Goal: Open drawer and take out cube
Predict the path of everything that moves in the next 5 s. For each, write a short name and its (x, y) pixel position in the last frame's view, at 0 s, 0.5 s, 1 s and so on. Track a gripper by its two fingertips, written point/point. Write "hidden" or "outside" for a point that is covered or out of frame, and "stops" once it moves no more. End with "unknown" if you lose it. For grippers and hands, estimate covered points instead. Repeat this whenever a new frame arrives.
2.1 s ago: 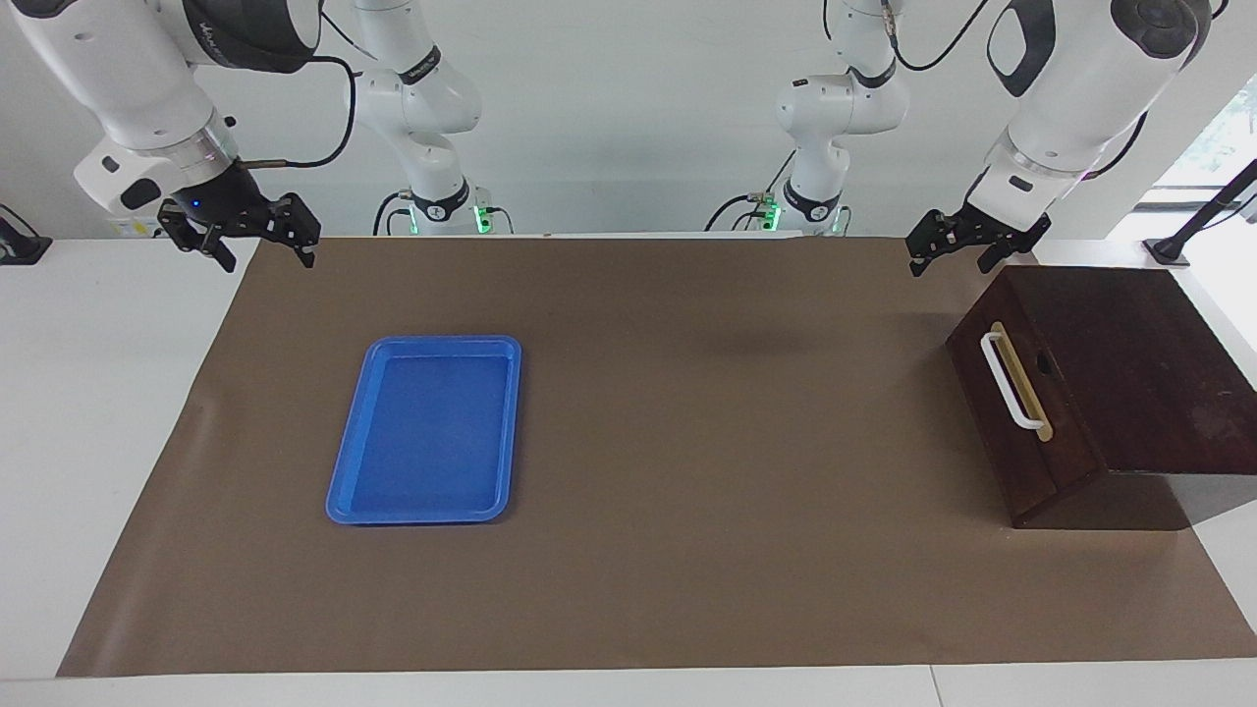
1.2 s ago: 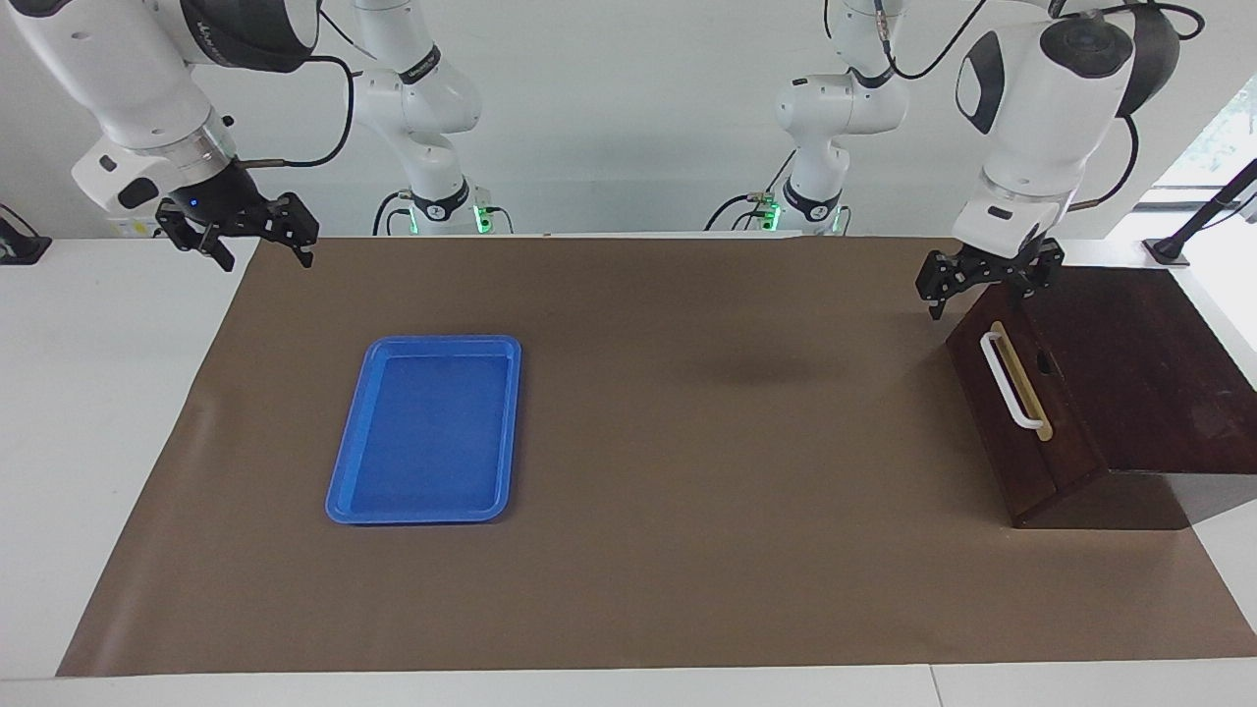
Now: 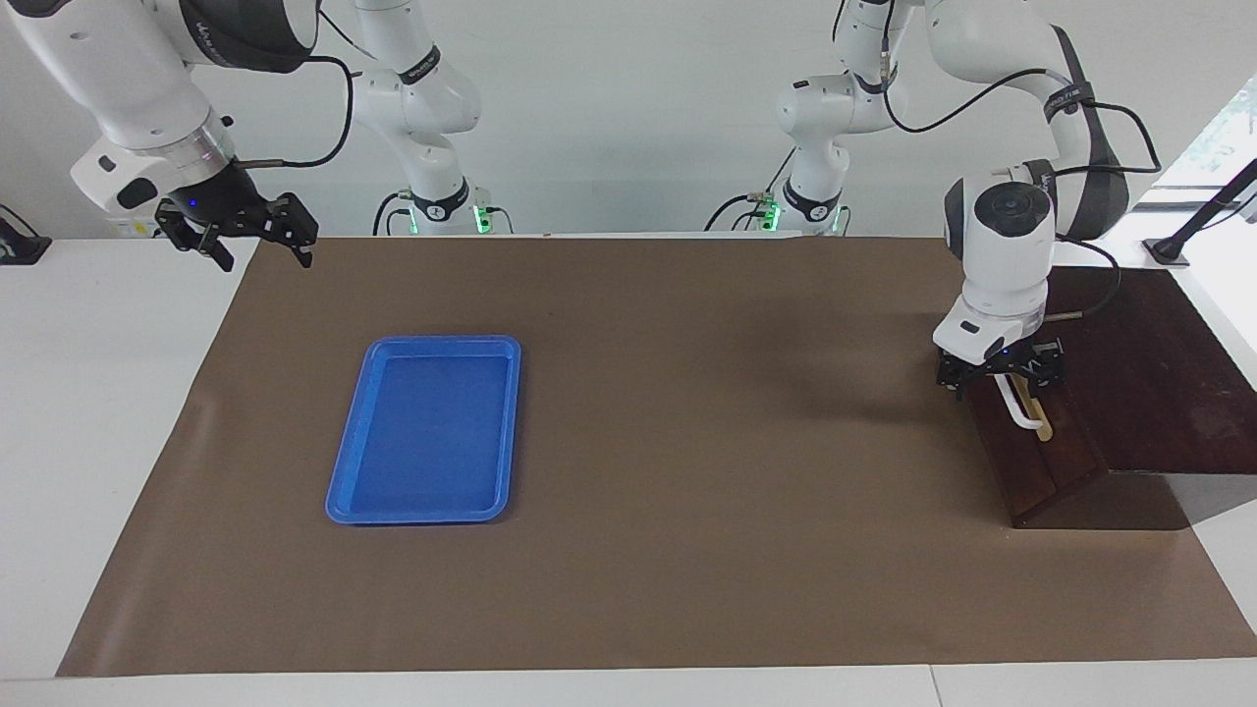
yellow cube: hidden hidden (1013, 385) (982, 383) (982, 383) (982, 383) (985, 382) (987, 376) (911, 356) (794, 340) (703, 331)
wooden drawer with white handle: (1086, 385) (1086, 385) (1024, 387) (996, 387) stops
robot's left gripper: (965, 396)/(1033, 392) (955, 397)/(1021, 395) (882, 402)/(945, 401) (838, 393)/(900, 391) (947, 376)/(1008, 360) (988, 396)/(1036, 374) (974, 402)/(1012, 375) (980, 396)/(1004, 379) (944, 366)/(964, 343) (800, 358)/(805, 329) (705, 347)/(703, 320)
robot's right gripper: (231, 265)/(305, 262) (231, 265)/(304, 262) (231, 265)/(304, 262) (231, 265)/(304, 262) (224, 267)/(298, 264) (225, 267)/(298, 264) (225, 267)/(298, 264) (224, 267)/(297, 264) (224, 267)/(297, 264) (255, 271)/(323, 267) (445, 279)/(487, 299)

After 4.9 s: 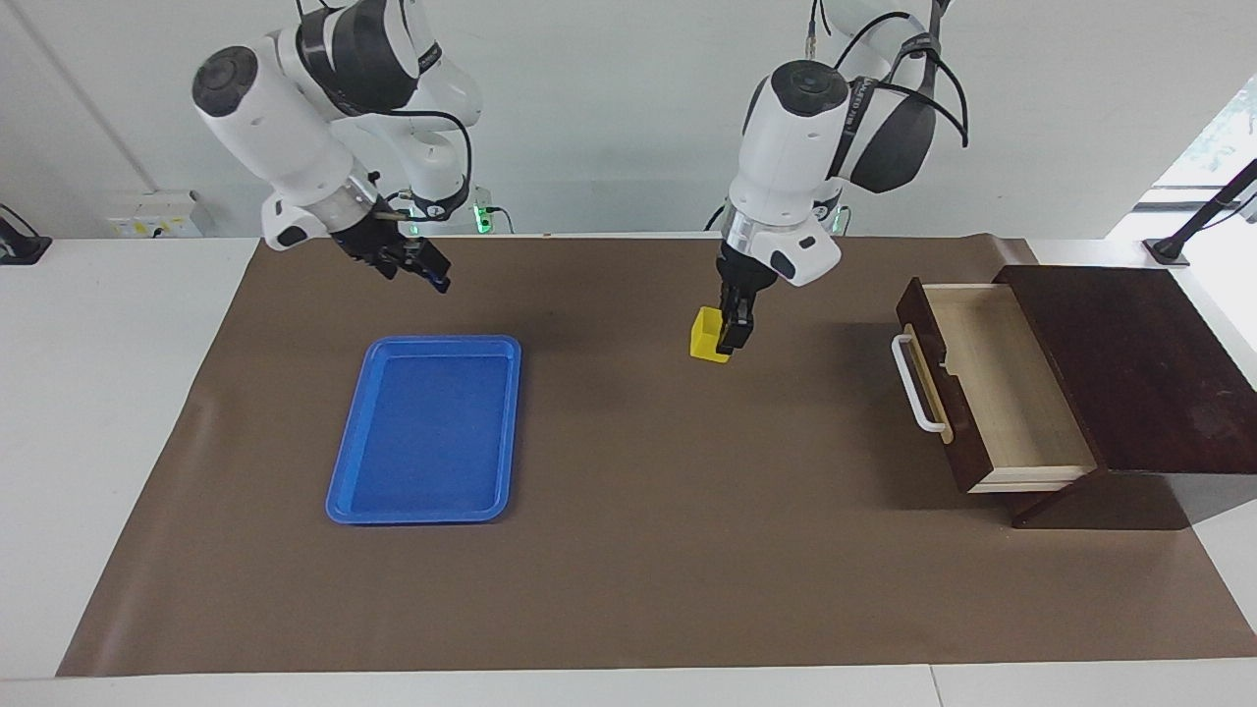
yellow cube: (711, 334) (679, 321) (662, 315) (646, 310) (644, 310) (644, 310) (644, 310) (639, 316) (535, 354) (444, 390) (399, 412)
wooden drawer with white handle: (996, 387) (996, 387) (996, 387) (996, 387) (996, 387) (996, 387) (996, 387) (996, 387) (996, 387) (1023, 386) (1078, 385)
robot's left gripper: (726, 352)/(726, 324) (693, 337)/(689, 310) (674, 331)/(668, 305) (659, 325)/(651, 300) (659, 326)/(651, 301) (660, 326)/(652, 301) (662, 327)/(653, 302) (745, 358)/(730, 312) (897, 397)/(873, 348) (970, 407)/(948, 358) (1037, 400)/(1018, 351)
robot's right gripper: (396, 275)/(445, 288) (538, 308)/(563, 342) (602, 312)/(615, 354) (624, 309)/(636, 352) (633, 303)/(647, 345) (644, 308)/(655, 339) (647, 313)/(656, 338) (641, 317)/(649, 343) (540, 356)/(539, 386) (443, 386)/(439, 415) (410, 411)/(407, 438)

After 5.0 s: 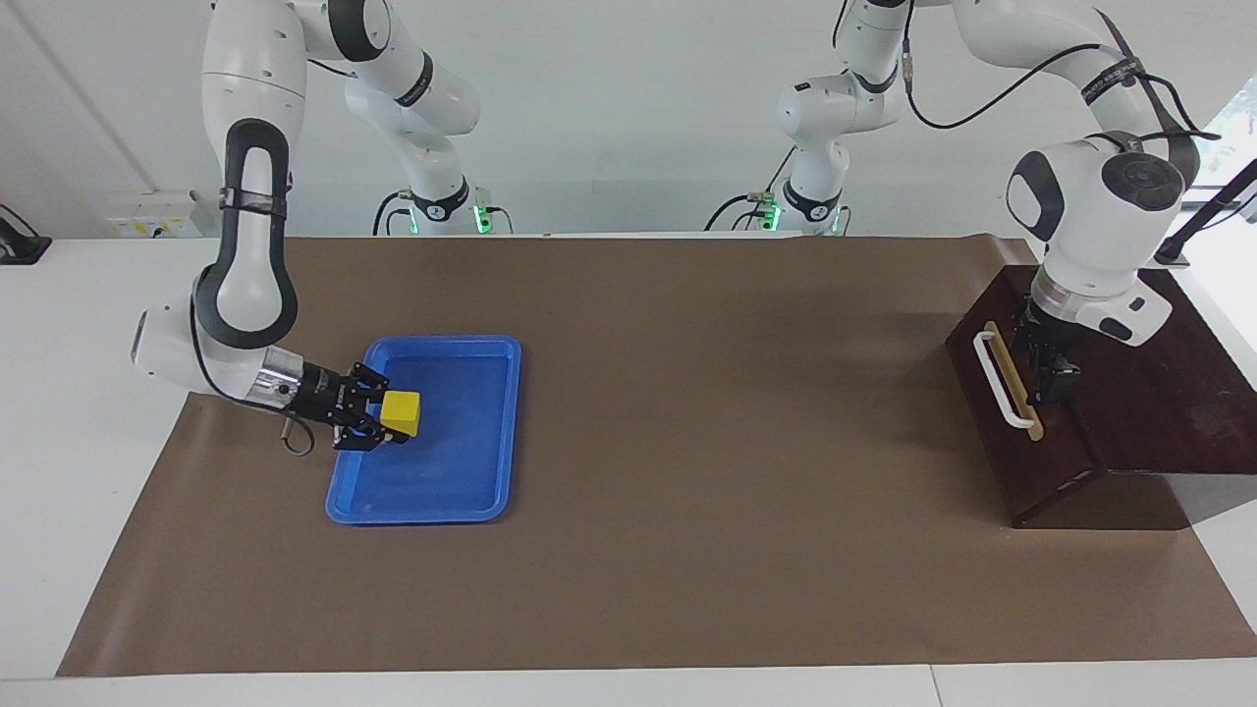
yellow cube: (399, 412) (389, 439) (391, 448) stops
robot's left gripper: (1037, 400)/(1019, 351) (1039, 398)/(1031, 350) (964, 346)/(991, 306) (928, 280)/(983, 260) (909, 256)/(969, 245) (918, 277)/(977, 265) (932, 263)/(991, 250) stops
robot's right gripper: (410, 411)/(407, 438) (398, 437)/(395, 465) (399, 446)/(396, 473) (397, 437)/(393, 480) (394, 429)/(391, 475) (352, 371)/(365, 413) (339, 286)/(384, 310) (308, 279)/(378, 278) (294, 297)/(364, 294) (286, 271)/(357, 266) (285, 269)/(356, 265)

